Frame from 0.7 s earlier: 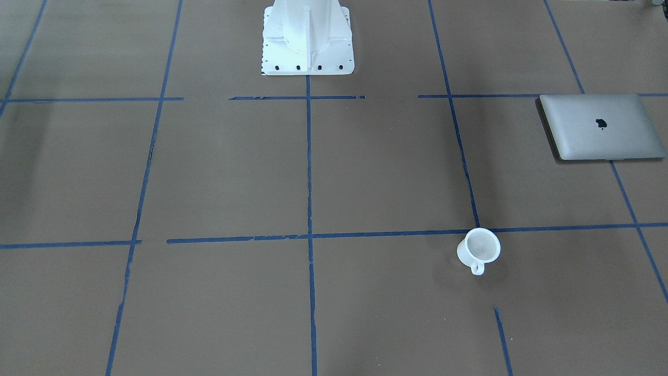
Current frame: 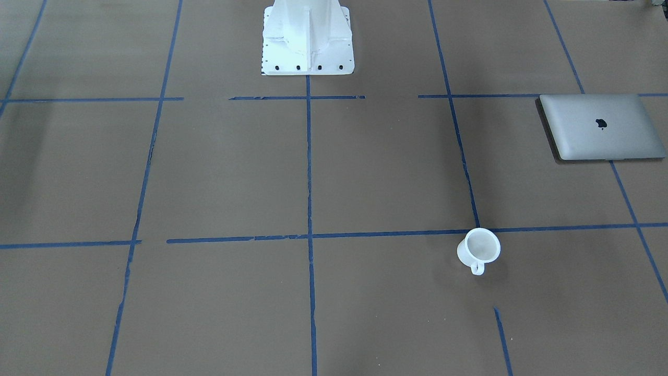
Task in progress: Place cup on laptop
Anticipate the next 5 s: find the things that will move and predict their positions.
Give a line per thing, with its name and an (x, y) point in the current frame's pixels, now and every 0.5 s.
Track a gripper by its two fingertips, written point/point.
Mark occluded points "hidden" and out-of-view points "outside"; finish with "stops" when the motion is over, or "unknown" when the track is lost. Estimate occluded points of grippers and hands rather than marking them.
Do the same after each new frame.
white cup with handle: (479, 250) (479, 250) (479, 250) (479, 250) (479, 250) (479, 250) (487, 242) (510, 223) (538, 193) (567, 160) (597, 126)
robot's left gripper: outside outside/(664, 138) (614, 190)/(575, 184) (550, 237)/(510, 234) (511, 271)/(472, 272) (489, 269)/(455, 269) (474, 269)/(466, 269) (505, 263)/(498, 262) (560, 203)/(553, 202) (603, 146)/(597, 145) (616, 131)/(610, 131)

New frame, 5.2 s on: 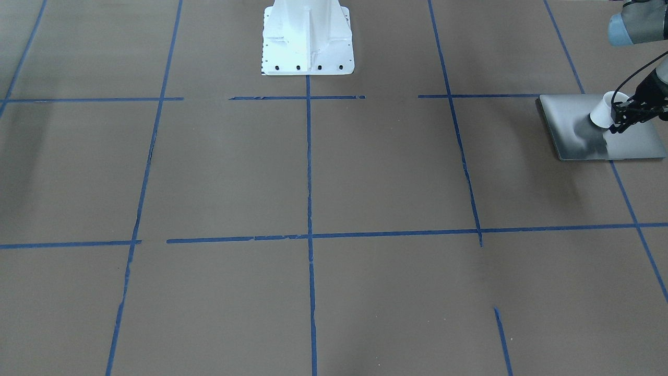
robot's left gripper: (617, 132)/(611, 132) (616, 133)/(611, 133) (629, 131)/(605, 131) outside/(651, 124) outside outside outside outside outside stops

